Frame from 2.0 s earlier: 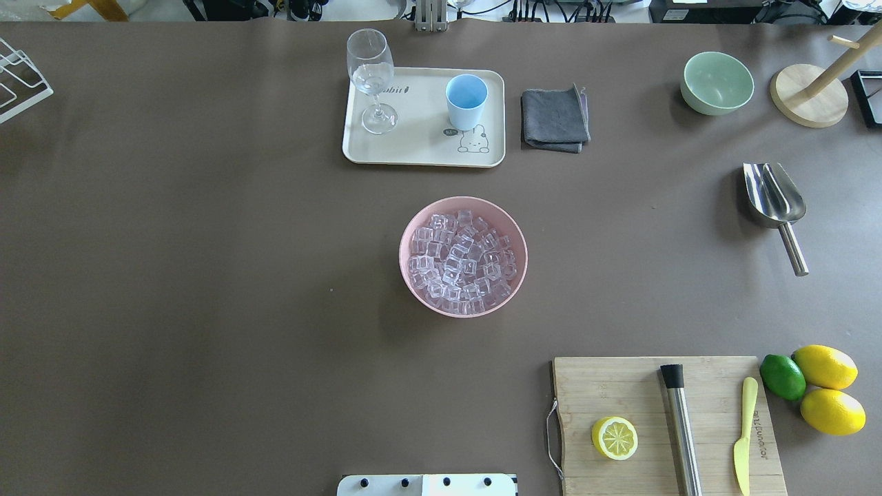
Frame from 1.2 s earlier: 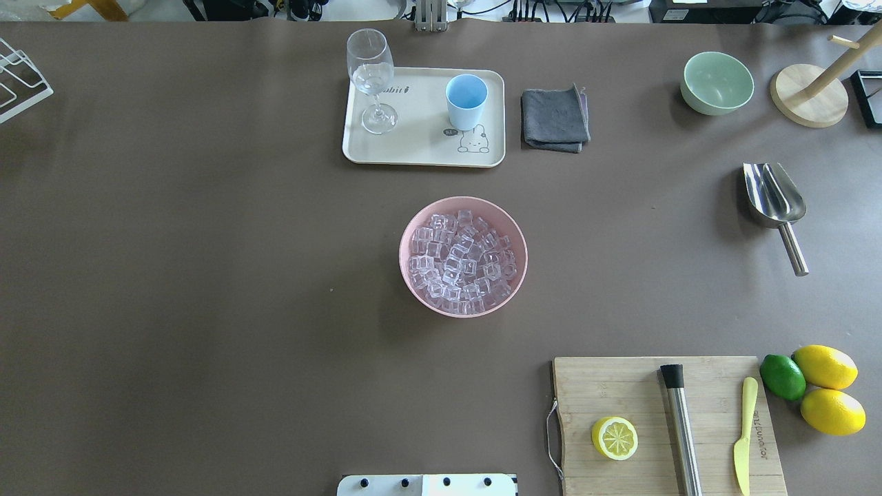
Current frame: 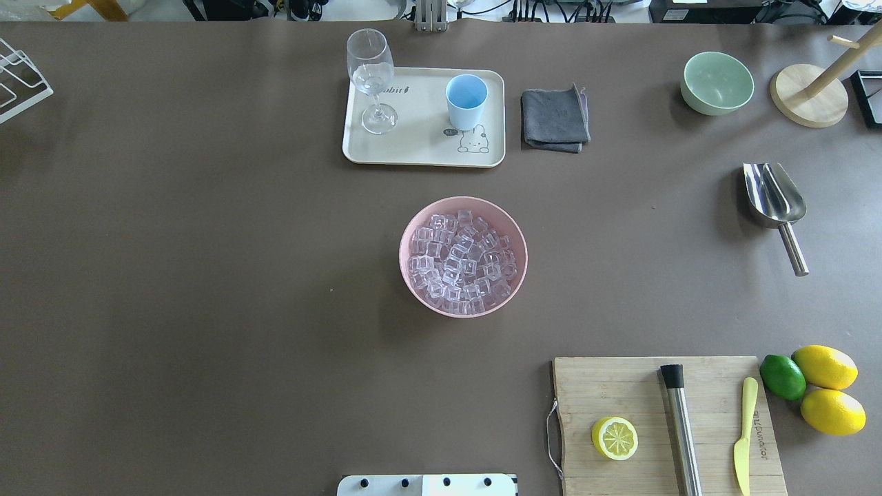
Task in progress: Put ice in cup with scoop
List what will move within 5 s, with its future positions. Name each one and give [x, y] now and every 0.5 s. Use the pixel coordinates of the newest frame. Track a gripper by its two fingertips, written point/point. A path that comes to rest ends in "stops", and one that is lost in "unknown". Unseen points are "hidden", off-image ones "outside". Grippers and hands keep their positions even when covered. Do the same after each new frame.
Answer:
metal ice scoop: [777, 207] [777, 207] [777, 207] [777, 207] [777, 207] [777, 207] [777, 207] [776, 207] [774, 207] [774, 203] [784, 177]
robot's left gripper: outside [62, 184]/[93, 208] [217, 234]/[229, 272] [282, 238]/[281, 283] [321, 223]/[322, 274] [367, 245]/[374, 296] [387, 243]/[397, 289] [394, 251]/[404, 296] [406, 264]/[415, 310] stops
robot's right gripper: outside outside [862, 221]/outside [822, 231]/[874, 230] [801, 241]/[853, 238] [786, 247]/[837, 242] [771, 248]/[820, 243] [764, 250]/[812, 245] [766, 251]/[801, 248] [775, 251]/[786, 249] [793, 225]/[805, 223]

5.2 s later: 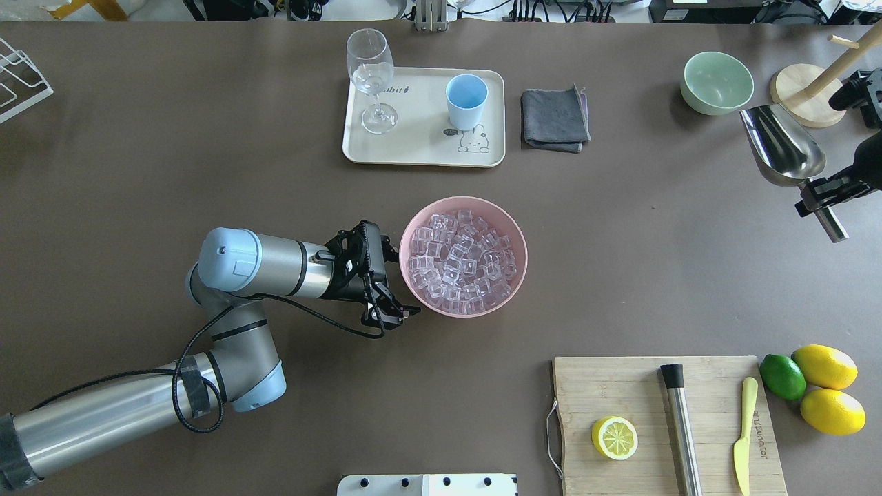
metal ice scoop: [790, 160] [763, 147] [711, 165] [658, 184] [600, 192] hidden hidden [546, 220] [528, 233] [510, 246] [497, 249]
robot's right gripper: [797, 213]/[809, 210] [793, 198]/[801, 189] [746, 197]/[748, 183] [735, 192]/[731, 177] [667, 183]/[662, 169] [613, 185]/[608, 173] [600, 202]/[595, 191] [591, 207]/[587, 196] [572, 218]/[568, 206] [555, 237]/[552, 226] [560, 243]/[557, 232]

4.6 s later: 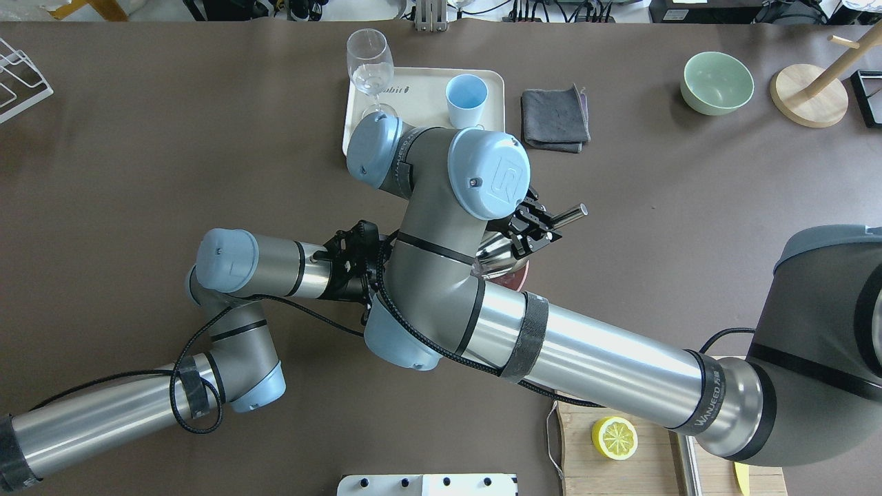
metal ice scoop: [507, 248] [495, 250] [486, 250] [490, 248] [498, 246] [511, 244] [524, 243] [522, 222] [520, 201] [522, 181] [553, 164]
portion of clear ice cubes: hidden hidden [448, 250] [454, 246] [462, 243] [476, 240] [491, 237] [493, 216] [495, 194] [501, 173] [531, 156]
robot's left gripper: [411, 263]/[418, 311] [410, 264]/[417, 311] [410, 263]/[417, 311] [409, 264]/[417, 311] [410, 264]/[417, 312] [409, 265]/[416, 313] [409, 265]/[416, 313] [408, 264]/[415, 311] [394, 254]/[403, 301] [338, 248]/[353, 295] [270, 231]/[294, 277]
robot's right gripper: [555, 239]/[552, 227] [562, 244]/[559, 232] [558, 246]/[557, 234] [555, 247]/[554, 235] [555, 251]/[555, 238] [568, 259]/[569, 246] [588, 261]/[589, 248] [580, 241]/[583, 227] [566, 228]/[570, 215] [569, 221]/[574, 209] [593, 207]/[599, 196]

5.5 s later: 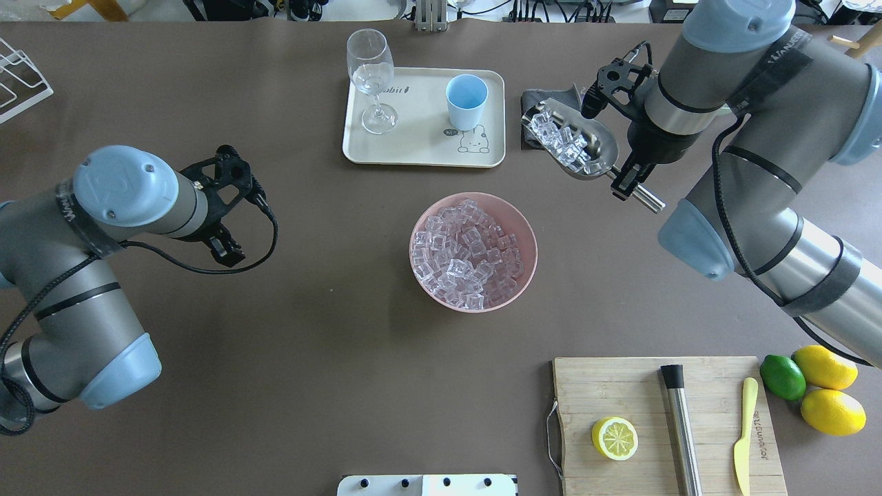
metal ice scoop: [583, 147] [561, 125] [545, 107] [539, 99] hidden [529, 84] [525, 80] [520, 75] [517, 71] [518, 70] [525, 67]
portion of clear ice cubes: [561, 139] [535, 117] [521, 105] hidden hidden [504, 90] [499, 88] [492, 87] [486, 87] [464, 95] [464, 95]
robot's left gripper: [203, 205]/[234, 248] [68, 178]/[113, 212] outside outside outside stops
robot's right gripper: [616, 198]/[622, 188] [597, 179]/[605, 171] [579, 150]/[587, 141] [572, 133]/[579, 125] [559, 122]/[566, 114] [555, 117]/[562, 110] [559, 120]/[567, 113] [562, 120]/[569, 113] [565, 114]/[573, 106] stops

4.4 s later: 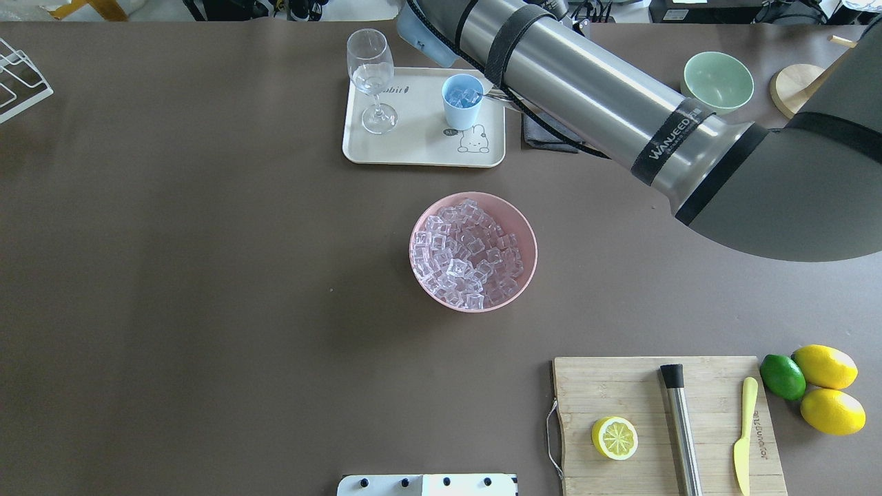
metal ice scoop: [517, 70] [524, 67] [544, 64] [640, 76] [754, 104] [821, 131] [839, 162] [841, 187] [834, 212] [821, 236] [814, 241]
robot's right gripper: [572, 114]/[579, 106] [570, 111]/[578, 103] [586, 92]/[594, 84] [681, 108]/[690, 100] [793, 165]/[805, 158] [848, 194]/[862, 189] [851, 221]/[865, 219] [851, 245]/[864, 244] [837, 266]/[849, 265] [823, 287]/[834, 287] [818, 290]/[829, 290]

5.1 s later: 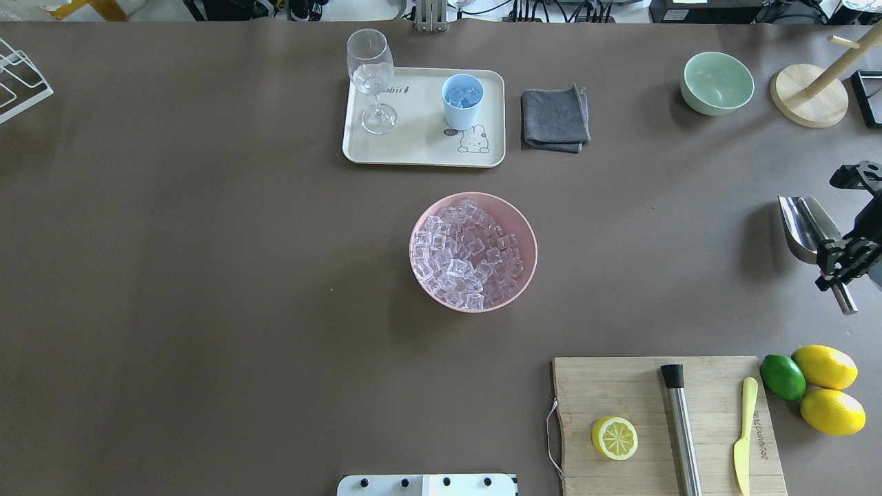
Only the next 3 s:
robot's right gripper: [817, 290]/[828, 290] [810, 286]/[830, 287] [812, 250]/[862, 248] outside outside outside outside

